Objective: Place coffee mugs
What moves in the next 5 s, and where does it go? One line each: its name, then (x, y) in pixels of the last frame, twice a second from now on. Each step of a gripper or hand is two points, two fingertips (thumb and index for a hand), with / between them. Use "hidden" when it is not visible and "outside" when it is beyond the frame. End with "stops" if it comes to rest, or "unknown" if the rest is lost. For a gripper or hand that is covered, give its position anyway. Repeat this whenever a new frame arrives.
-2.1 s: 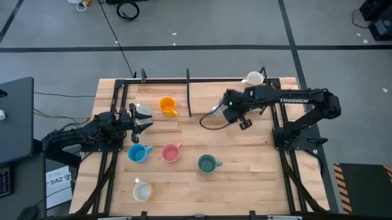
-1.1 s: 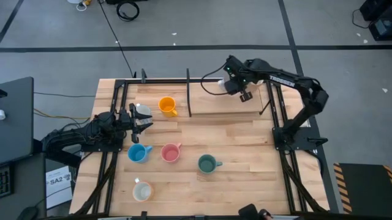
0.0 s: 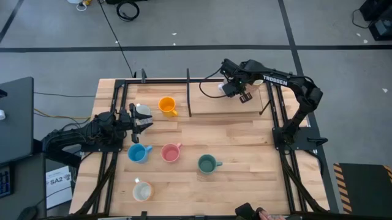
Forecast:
white patterned mug: (227, 87) (227, 87) (227, 87) (227, 86) (228, 84) (231, 81) (233, 79) (233, 79) (233, 81) stops
hand on the right: (259, 215)/(263, 211) (258, 214)/(262, 210) (255, 218)/(258, 214) outside outside (263, 219)/(266, 216) (268, 217)/(271, 212) stops
robot's right gripper: (234, 91)/(234, 90) (235, 92)/(233, 89) (232, 92)/(230, 89) (230, 92)/(229, 88) (226, 94)/(226, 90) (230, 88)/(230, 87) (235, 85)/(235, 84) stops

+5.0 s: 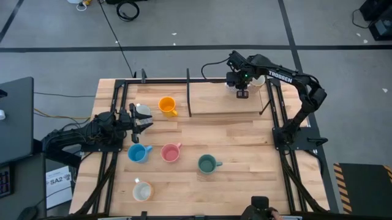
yellow mug: (168, 107) (168, 107) (168, 107) (168, 107) (168, 107) (168, 107) (168, 107) (168, 107) (167, 107) (168, 112) (176, 122)
robot's left gripper: (153, 117)/(153, 123) (153, 117)/(153, 123) (153, 117)/(153, 123) (151, 112)/(152, 119) (153, 106)/(154, 112) (167, 106)/(169, 113) (169, 107)/(171, 113) (167, 108)/(169, 113) (169, 113)/(169, 115) (169, 119)/(169, 120) (177, 125)/(177, 127)
robot's right gripper: (237, 88)/(237, 86) (236, 88)/(236, 83) (233, 89)/(233, 84) (227, 89)/(226, 84) (219, 98)/(218, 93) (215, 101)/(213, 96) stops

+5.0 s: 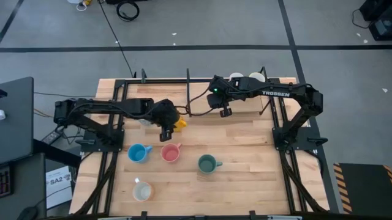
yellow mug: (176, 122) (191, 112) (196, 99) (201, 86) (203, 80) (200, 83) stops
robot's left gripper: (177, 125)/(177, 127) (189, 117)/(189, 119) (200, 96)/(200, 98) (207, 82)/(207, 84) (201, 88)/(200, 89) stops
robot's right gripper: (214, 102)/(213, 97) (221, 92)/(220, 86) (231, 78)/(232, 73) (235, 74)/(236, 69) (234, 75)/(236, 70) (232, 77)/(233, 72) (231, 79)/(232, 74) (221, 89)/(223, 85) (212, 92)/(213, 87) (209, 93)/(211, 89) (206, 91)/(209, 87)

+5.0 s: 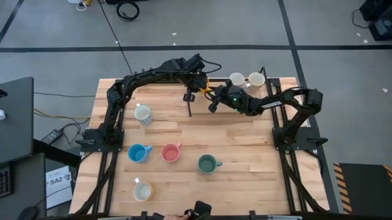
robot's left gripper: (200, 90)/(200, 91) (200, 90)/(200, 91) (200, 90)/(200, 91) (201, 88)/(200, 91) (201, 86)/(201, 91) (198, 83)/(198, 88) (178, 87)/(178, 91) (167, 104)/(167, 107) stops
robot's right gripper: (206, 91)/(209, 87) (206, 92)/(208, 88) (207, 91)/(208, 89) (207, 90)/(208, 89) (208, 92)/(209, 90) (209, 92)/(210, 91) (208, 93)/(210, 91) (208, 93)/(210, 91) (207, 96)/(210, 92) (208, 92)/(212, 87) (215, 80)/(219, 75)

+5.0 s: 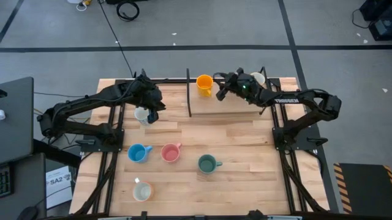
yellow mug: (205, 85) (205, 85) (203, 84) (202, 84) (202, 84) (202, 84) (200, 82) stops
hand on the right: outside (249, 219)/(252, 215) (244, 218)/(248, 212) (243, 217)/(247, 212) outside outside (235, 218)/(238, 214) (235, 218)/(238, 213) outside outside outside
robot's left gripper: (165, 106)/(166, 109) (166, 107)/(166, 109) (167, 108)/(167, 110) (167, 108)/(167, 110) (167, 108)/(167, 110) (167, 108)/(167, 110) (167, 108)/(167, 110) (167, 108)/(167, 110) (168, 107)/(168, 110) (166, 122)/(167, 125) (165, 144)/(167, 149)
robot's right gripper: (215, 80)/(219, 75) (212, 82)/(215, 76) (210, 81)/(213, 76) (209, 80)/(212, 74) (208, 81)/(212, 76) (211, 87)/(215, 82) (206, 88)/(210, 83) (205, 86)/(208, 81) (208, 89)/(211, 83) (206, 96)/(207, 90) (204, 101)/(205, 94)

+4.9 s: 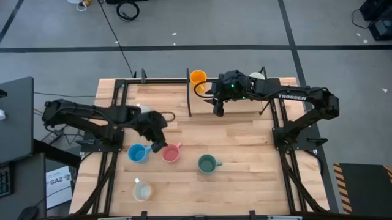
pink mug: (171, 153) (171, 153) (171, 153) (170, 151) (173, 142) (182, 132) (190, 124) stops
robot's left gripper: (165, 141)/(167, 146) (161, 148)/(164, 152) (161, 149)/(165, 154) (165, 145)/(165, 146) (172, 133)/(172, 134) (184, 124)/(184, 125) (186, 113)/(187, 115) stops
robot's right gripper: (204, 101)/(205, 94) (204, 101)/(205, 94) (204, 101)/(205, 94) (204, 101)/(205, 94) (204, 102)/(205, 95) (205, 105)/(206, 99) (204, 119)/(202, 112) (201, 122)/(200, 114) (200, 122)/(199, 114) stops

